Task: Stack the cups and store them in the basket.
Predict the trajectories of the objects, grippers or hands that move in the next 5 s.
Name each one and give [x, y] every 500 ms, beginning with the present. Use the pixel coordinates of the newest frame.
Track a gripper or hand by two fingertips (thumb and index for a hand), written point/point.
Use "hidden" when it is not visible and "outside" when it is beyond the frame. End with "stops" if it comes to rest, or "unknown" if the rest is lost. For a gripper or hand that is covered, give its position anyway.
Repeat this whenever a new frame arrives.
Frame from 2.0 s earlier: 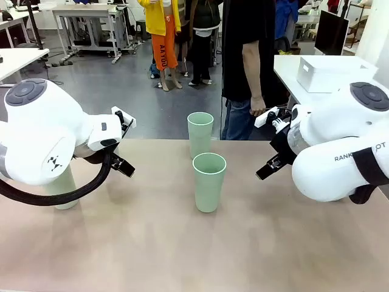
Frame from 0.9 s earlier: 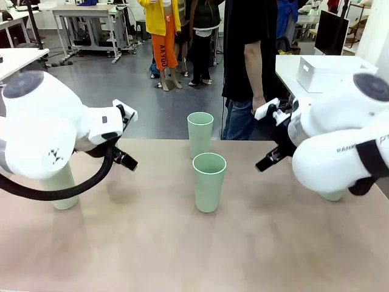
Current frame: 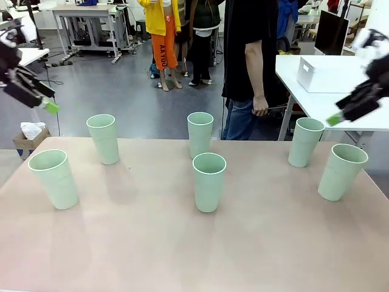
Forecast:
hand on the left: [253, 113]/[258, 116] [252, 113]/[257, 116] [252, 113]/[257, 116] [252, 113]/[257, 116] [253, 114]/[257, 116] [253, 114]/[258, 116] [253, 114]/[258, 116] [253, 113]/[258, 116] [253, 113]/[258, 116] [231, 110]/[234, 112] [213, 114]/[208, 115]
robot's left gripper: [58, 111]/[55, 95] [12, 128]/[17, 112] [8, 147]/[14, 130] [0, 146]/[6, 129] outside/[2, 122] outside/[1, 112] outside/[4, 113] stops
robot's right gripper: [335, 108]/[325, 123] [384, 111]/[385, 124] outside outside outside outside stops

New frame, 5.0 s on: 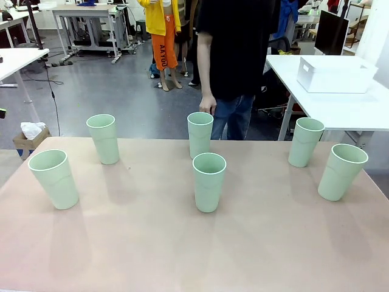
hand on the left: [213, 114]/[208, 115] [191, 124]/[186, 126] [168, 134]/[165, 136] [162, 136]/[158, 138] [158, 137]/[153, 139] [163, 138]/[158, 139] [162, 137]/[158, 139] [166, 136]/[163, 138] stops
hand on the right: outside outside [232, 126]/[234, 127] [234, 127]/[236, 128] [235, 127]/[237, 129] [233, 129]/[235, 130] [230, 132]/[233, 134] stops
robot's left gripper: outside/[4, 114] outside/[4, 114] outside/[4, 114] outside/[4, 114] outside/[4, 114] outside/[4, 114] outside/[4, 114] [0, 132]/[18, 113] [3, 140]/[26, 123] [5, 165]/[29, 146] [4, 165]/[28, 146]
robot's right gripper: outside outside outside outside outside outside outside outside [378, 110]/outside [374, 133]/outside [377, 133]/outside

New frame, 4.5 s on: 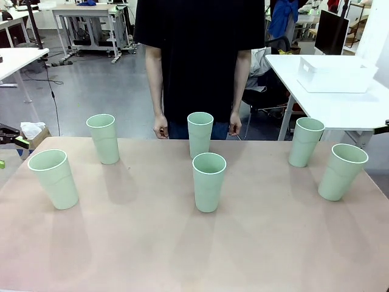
robot's left gripper: [5, 165]/[29, 146] [4, 165]/[28, 146] [12, 173]/[36, 155] [17, 178]/[42, 160] [20, 180]/[46, 162] [20, 181]/[46, 163] [22, 181]/[49, 162] [22, 183]/[50, 163] [28, 186]/[56, 167] [35, 191]/[61, 171] [38, 193]/[65, 173]
robot's right gripper: [374, 133]/outside [377, 133]/outside [363, 142]/[381, 156] [354, 162]/[375, 179] [347, 165]/[368, 182] [347, 161]/[368, 178] [346, 160]/[366, 177] [343, 161]/[363, 178] [339, 162]/[360, 178] [334, 164]/[355, 180] [332, 165]/[353, 181]

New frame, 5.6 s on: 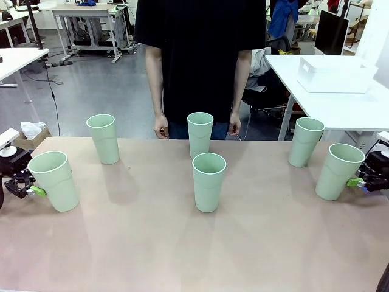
light green cup: [55, 181] [55, 181] [57, 181] [58, 181] [58, 181] [58, 181] [57, 182] [59, 180] [66, 165] [69, 154] [68, 153]
light green cup: [339, 172] [338, 171] [337, 171] [337, 171] [337, 171] [338, 171] [338, 172] [339, 172] [336, 160] [336, 153] [336, 154]
robot's left gripper: [45, 193]/[69, 172] [50, 195]/[74, 173] [54, 193]/[77, 171] [55, 195]/[78, 173] [54, 195]/[77, 172] [56, 192]/[76, 172] [62, 189]/[73, 177] [55, 192]/[75, 172] [68, 175]/[86, 154] [73, 159]/[87, 138] [69, 162]/[84, 139]
robot's right gripper: [328, 167]/[349, 182] [324, 168]/[344, 183] [320, 170]/[340, 185] [317, 171]/[337, 186] [319, 168]/[339, 183] [320, 168]/[336, 182] [321, 171]/[331, 179] [321, 169]/[339, 183] [318, 153]/[334, 169] [315, 144]/[330, 162] [316, 148]/[329, 167]

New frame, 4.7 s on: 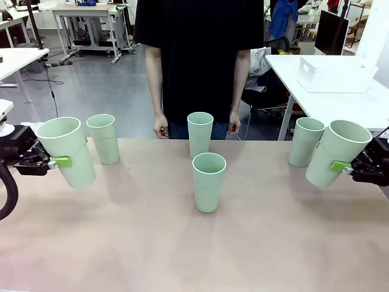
light green cup: [104, 139] [104, 139] [104, 139] [104, 139] [104, 139] [104, 139] [104, 139] [104, 139] [102, 131] [83, 100] [65, 81]
light green cup: [305, 142] [305, 142] [305, 142] [305, 142] [305, 142] [305, 142] [305, 142] [305, 142] [310, 136] [338, 110] [358, 94]
hand on the left: [167, 136]/[164, 138] [167, 135]/[164, 138] [167, 135]/[163, 137] [167, 135]/[163, 137] [167, 135]/[164, 137] [168, 134]/[165, 137] [146, 120]/[126, 120] [128, 125]/[101, 131] [117, 122]/[93, 123] [103, 89]/[66, 84] [90, 68]/[40, 58]
hand on the right: [229, 133]/[232, 134] [229, 132]/[232, 134] [229, 132]/[232, 134] [229, 132]/[232, 134] [229, 132]/[232, 134] [231, 133]/[234, 135] [264, 120]/[291, 120] [288, 124]/[321, 127] [296, 125]/[326, 123] [320, 93]/[361, 82] [337, 73]/[388, 55]

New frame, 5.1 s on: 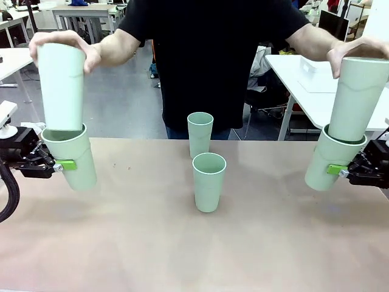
light green cup: [62, 88] [64, 131] [64, 137] stops
light green cup: [357, 99] [346, 131] [342, 139] stops
light green cup: [208, 182] [208, 182] [208, 182] [200, 151] [192, 119] [57, 34] [53, 66] [56, 102] [59, 117] stops
light green cup: [200, 136] [200, 136] [200, 136] [218, 108] [236, 80] [350, 50] [358, 83] [356, 110] [352, 121] stops
hand on the left: [86, 73]/[35, 62] [85, 119]/[31, 114] [148, 88]/[114, 85] [158, 99]/[144, 80] [168, 110]/[175, 75] [85, 27]/[32, 7] [80, 48]/[23, 35] [79, 84]/[23, 74] [122, 97]/[87, 94] [170, 100]/[156, 106] [156, 130]/[151, 130]
hand on the right: [336, 77]/[388, 61] [329, 112]/[384, 119] [270, 68]/[307, 58] [253, 64]/[287, 50] [237, 60]/[267, 43] [324, 36]/[381, 26] [334, 66]/[387, 51] [335, 96]/[388, 83] [301, 104]/[334, 100] [258, 137]/[263, 139] [244, 140]/[249, 142]

